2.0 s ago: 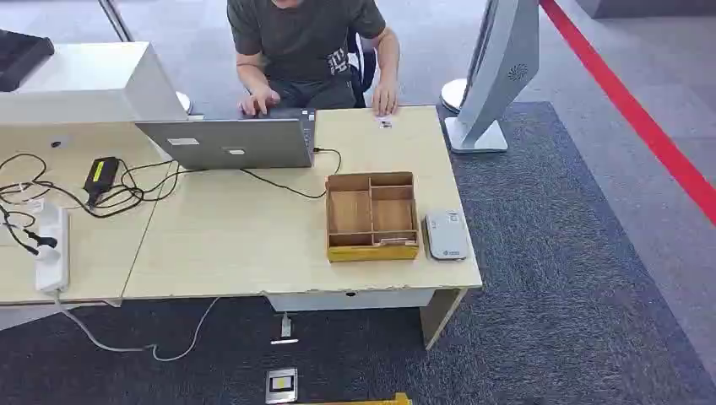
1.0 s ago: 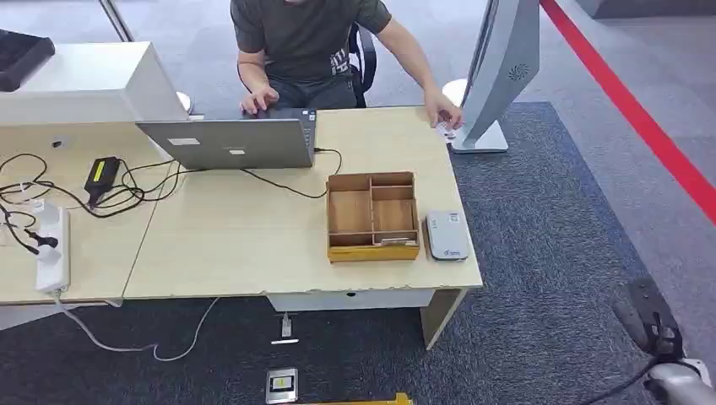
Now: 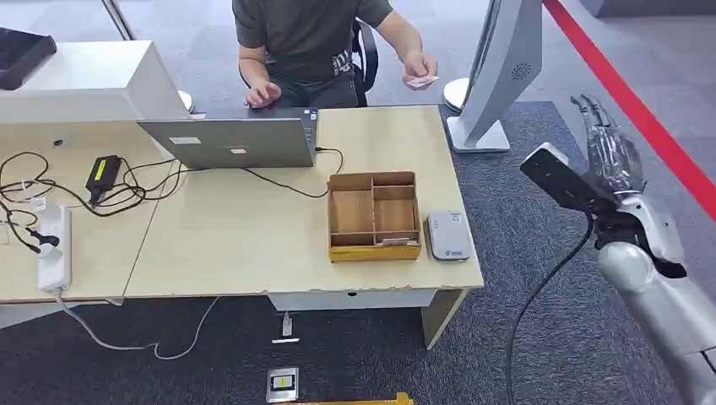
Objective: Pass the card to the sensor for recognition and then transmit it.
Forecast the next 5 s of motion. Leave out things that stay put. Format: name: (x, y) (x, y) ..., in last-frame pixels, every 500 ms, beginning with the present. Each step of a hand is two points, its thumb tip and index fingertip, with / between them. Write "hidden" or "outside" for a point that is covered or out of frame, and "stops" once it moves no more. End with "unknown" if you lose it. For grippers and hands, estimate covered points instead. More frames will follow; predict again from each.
white ID card: (421, 82) (441, 106) (461, 130) (474, 145) (482, 147) (481, 149) hidden hidden hidden hidden (441, 224)
robot hand: (546, 166)/(573, 98) (519, 161)/(541, 96) (492, 156)/(509, 93) (478, 153)/(494, 93) (485, 155)/(496, 122) (487, 164)/(494, 151) (480, 185)/(487, 173) (468, 207)/(475, 195) (459, 220)/(466, 209) (451, 229)/(458, 219) (445, 235)/(451, 225)
human hand on the right: (409, 78)/(425, 78) (431, 100)/(444, 102) (453, 121)/(462, 125) (468, 136)/(475, 140) (473, 139)/(481, 140) (432, 128)/(440, 130) (374, 111)/(380, 117) (370, 117)/(375, 126) (368, 120)/(373, 130) stops

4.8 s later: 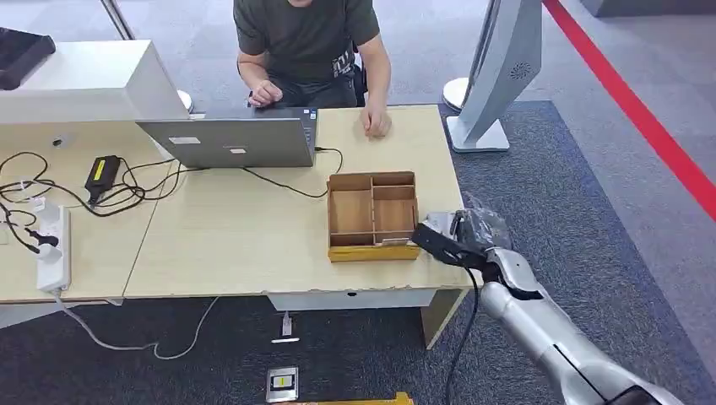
white ID card: (442, 224) (440, 224) (438, 224) (436, 225) (435, 220) hidden hidden (414, 128) (420, 135) (417, 127) (384, 104)
robot hand: (446, 235)/(453, 225) (442, 235)/(448, 225) (437, 234)/(443, 225) (433, 234)/(439, 225) (433, 228)/(439, 219) (465, 196)/(473, 182) (436, 166)/(440, 151) (413, 143)/(416, 128) (421, 146)/(424, 132) (425, 150)/(428, 128) (429, 164)/(435, 111)
human hand on the right: (365, 121)/(369, 132) (365, 121)/(369, 132) (365, 121)/(369, 133) (365, 121)/(369, 133) (365, 121)/(369, 133) (365, 121)/(369, 133) (367, 113)/(378, 123) (374, 113)/(391, 119) (399, 135)/(418, 140) (403, 128)/(417, 130) (383, 100)/(389, 107)

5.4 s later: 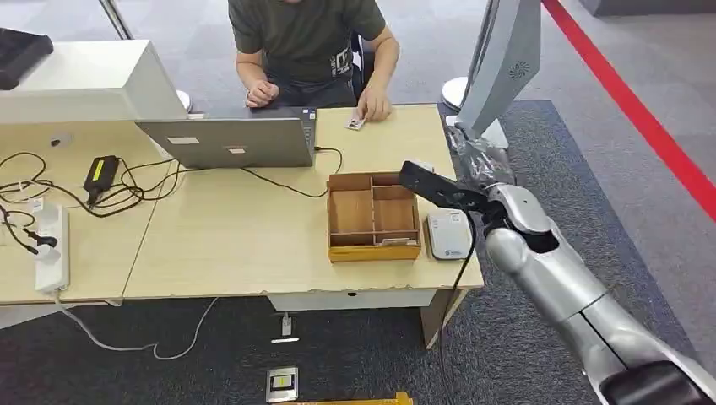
robot hand: (436, 182)/(450, 128) (446, 213)/(467, 142) (427, 250)/(459, 169) (403, 268)/(427, 188) (401, 253)/(422, 178) (408, 240)/(418, 170) (406, 240)/(408, 174) (400, 246)/(400, 181) (397, 252)/(395, 189) (393, 258)/(390, 197) (396, 258)/(392, 198)
human hand on the left: (277, 88)/(272, 95) (282, 42)/(288, 43) (278, 37)/(284, 32) (284, 74)/(287, 75) (286, 81)/(289, 84) (280, 79)/(283, 86) (272, 77)/(275, 87) (274, 78)/(275, 86) (280, 79)/(282, 85) (286, 79)/(288, 85) (290, 82)/(292, 88)
human hand on the right: (360, 113)/(368, 119) (357, 117)/(366, 122) (356, 120)/(365, 124) (361, 115)/(369, 121) (354, 122)/(361, 130) (348, 125)/(357, 134) (349, 125)/(357, 134) (342, 116)/(350, 124) (331, 100)/(338, 108) (320, 84)/(326, 92) (314, 86)/(319, 93)

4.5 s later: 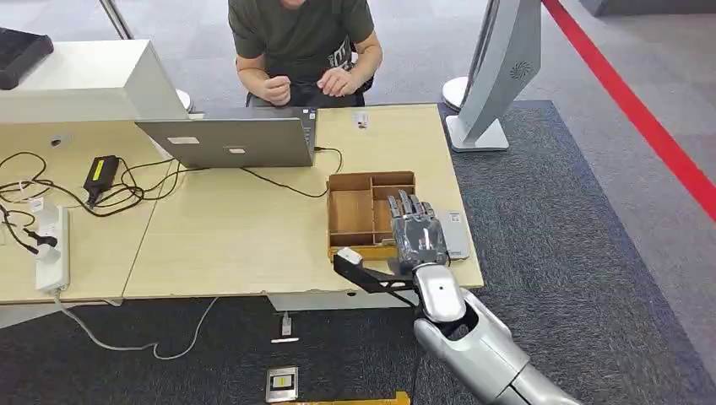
robot hand: (393, 258)/(390, 197) (396, 258)/(392, 198) (399, 257)/(394, 199) (402, 257)/(397, 201) (406, 258)/(401, 202) (409, 262)/(405, 207) (397, 266)/(389, 211) (386, 269)/(376, 213) (384, 267)/(374, 210) (387, 264)/(378, 207) (397, 261)/(390, 206)
human hand on the left: (286, 79)/(288, 85) (290, 82)/(292, 88) (294, 84)/(296, 91) (296, 86)/(300, 93) (296, 87)/(301, 95) (297, 89)/(302, 97) (298, 90)/(302, 99) stops
human hand on the right: (320, 84)/(326, 92) (314, 86)/(319, 93) (308, 88)/(312, 95) (303, 90)/(307, 96) (303, 90)/(307, 97) (303, 91)/(307, 99) stops

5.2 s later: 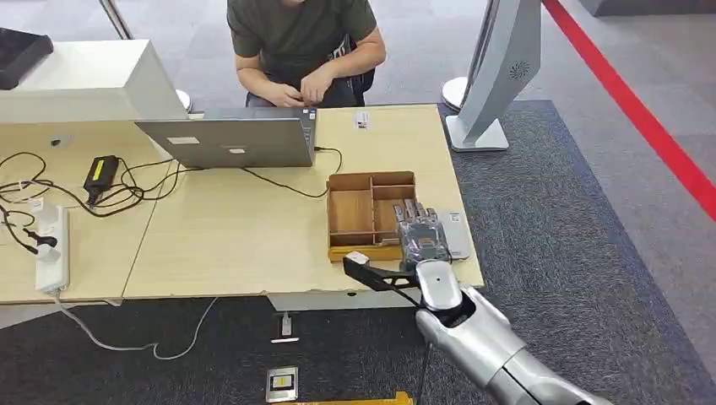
thin key card: (395, 241) (395, 241) (395, 241) (395, 241) (395, 241) (393, 243) (391, 247) (387, 233) (383, 216) (379, 202) hidden
robot hand: (403, 260)/(397, 206) (406, 261)/(399, 207) (400, 263)/(392, 210) (398, 263)/(390, 209) (401, 259)/(394, 210) (401, 256)/(398, 210) (400, 253)/(402, 209) (395, 236)/(399, 190) (389, 216)/(393, 167) (383, 198)/(386, 147) (377, 192)/(373, 145)
human hand on the left: (299, 93)/(303, 103) (299, 94)/(302, 104) (300, 94)/(303, 103) (300, 93)/(303, 102) (300, 91)/(304, 101) (300, 91)/(304, 101) (300, 91)/(303, 101) (296, 88)/(298, 97) (291, 84)/(292, 91) (287, 80)/(286, 87) (283, 79)/(284, 86)
human hand on the right: (302, 94)/(307, 103) (302, 95)/(307, 103) (303, 95)/(307, 103) (303, 93)/(307, 101) (303, 92)/(307, 100) (304, 92)/(307, 100) (304, 92)/(308, 100) (319, 97)/(323, 106) (337, 104)/(342, 114) (352, 110)/(358, 122) (354, 114)/(362, 126)

